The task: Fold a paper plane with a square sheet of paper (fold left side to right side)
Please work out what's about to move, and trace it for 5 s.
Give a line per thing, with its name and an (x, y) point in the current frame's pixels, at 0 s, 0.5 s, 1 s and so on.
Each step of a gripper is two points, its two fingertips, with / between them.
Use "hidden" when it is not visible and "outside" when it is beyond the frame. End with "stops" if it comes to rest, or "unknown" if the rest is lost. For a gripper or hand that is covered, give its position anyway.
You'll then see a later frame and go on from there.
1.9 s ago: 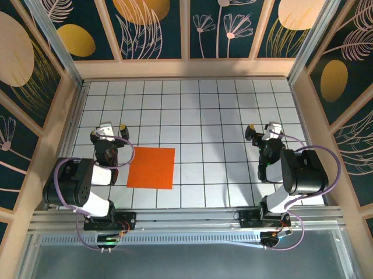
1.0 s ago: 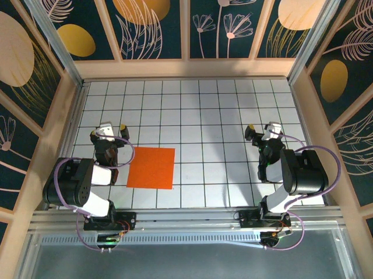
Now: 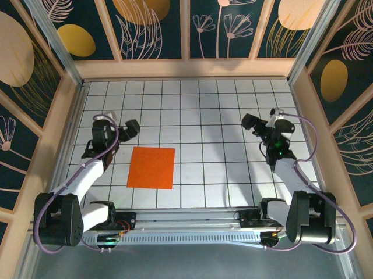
orange paper sheet: (151, 168) (155, 166) (158, 164) (171, 154) (185, 144) (189, 141) (189, 141) (189, 141) (191, 140) (190, 139) (189, 138)
robot's left gripper: (119, 128)/(135, 120) (154, 154)/(162, 151) (161, 160)/(165, 158) (177, 147)/(179, 146) (193, 136)/(195, 135) (192, 134)/(197, 132) (178, 133)/(184, 131) (175, 149)/(177, 148) (176, 149)/(178, 148) (177, 148)/(179, 147) (171, 146)/(177, 143)
robot's right gripper: (247, 115)/(264, 120) (223, 120)/(237, 123) (224, 119)/(239, 123) (226, 120)/(241, 124) (227, 119)/(242, 123) (227, 120)/(242, 124) (204, 120)/(220, 120) (188, 131)/(204, 127) (190, 132)/(205, 128) (187, 138)/(198, 134) (190, 137)/(195, 136)

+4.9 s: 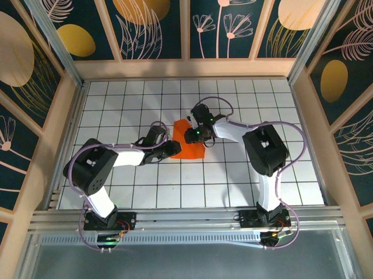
orange paper sheet: (189, 139) (189, 133) (188, 127) (188, 126) (188, 132) (188, 143) (186, 147) (186, 146) (195, 145) stops
robot's left gripper: (176, 148)/(181, 146) (152, 133)/(162, 127) (163, 121)/(167, 120) (175, 118)/(176, 118) (175, 124)/(175, 124) (173, 141)/(173, 141) (172, 142)/(172, 142) (176, 141)/(182, 138) (187, 137)/(195, 134) (190, 139)/(195, 137) (191, 138)/(193, 137)
robot's right gripper: (188, 139)/(194, 137) (199, 124)/(203, 123) (195, 119)/(197, 118) (188, 126)/(190, 124) (193, 122)/(199, 120) (204, 130)/(207, 131) (204, 143)/(204, 143) (204, 143)/(204, 143) (204, 142)/(204, 142) (204, 142)/(204, 142) (206, 135)/(213, 136)

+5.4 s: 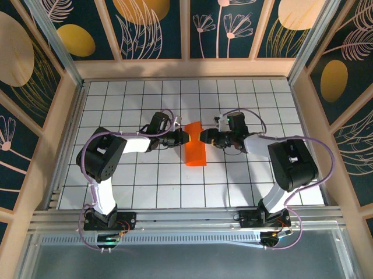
robot's left gripper: (191, 137)/(192, 137) (190, 137)/(192, 136) (181, 133)/(189, 130) (183, 143)/(191, 140) (184, 143)/(191, 141) (185, 143)/(192, 142) stops
robot's right gripper: (199, 138)/(205, 140) (197, 140)/(197, 140) (200, 143)/(200, 143) (200, 143)/(200, 143) (199, 143)/(201, 144) (207, 136)/(214, 137) (216, 133)/(224, 135) stops

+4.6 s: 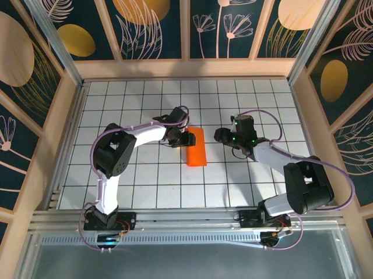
robot's left gripper: (185, 144)/(194, 143) (185, 144)/(194, 143) (184, 144)/(194, 143) (184, 144)/(194, 143) (184, 144)/(195, 143) (179, 137)/(191, 136) (195, 138)/(196, 138) (192, 144)/(192, 144) (187, 145)/(187, 145) (188, 143)/(188, 143) (192, 146)/(192, 146)
robot's right gripper: (216, 134)/(224, 136) (216, 134)/(224, 136) (214, 137)/(220, 138) (202, 146)/(202, 146) stops

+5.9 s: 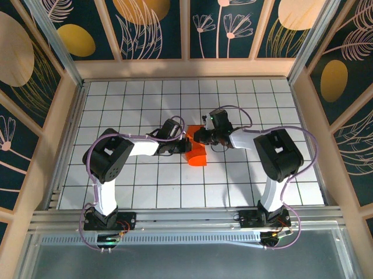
robot's left gripper: (192, 146)/(192, 146) (192, 146)/(192, 146) (188, 157)/(188, 157) (189, 150)/(189, 150) (194, 153)/(195, 153) (196, 157)/(196, 157) (194, 164)/(194, 164) (192, 170)/(192, 170) (193, 150)/(193, 150) stops

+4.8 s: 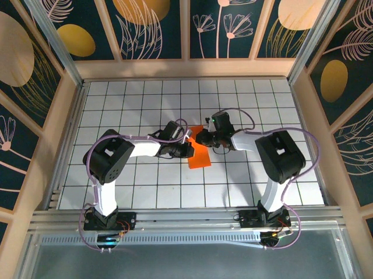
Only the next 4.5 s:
robot's left gripper: (195, 152)/(195, 152) (195, 152)/(195, 152) (196, 150)/(196, 150) (195, 145)/(195, 145) (193, 143)/(193, 143) (185, 133)/(185, 133) (182, 124)/(182, 124) (174, 125)/(174, 125) (191, 140)/(191, 140) (191, 142)/(191, 142)
robot's right gripper: (196, 139)/(197, 139) (197, 153)/(197, 153) (197, 157)/(197, 157) (197, 156)/(197, 156) (198, 155)/(198, 155) (198, 154)/(198, 154) (198, 155)/(198, 155) (198, 154)/(198, 154) (198, 154)/(198, 154) (195, 152)/(198, 153)

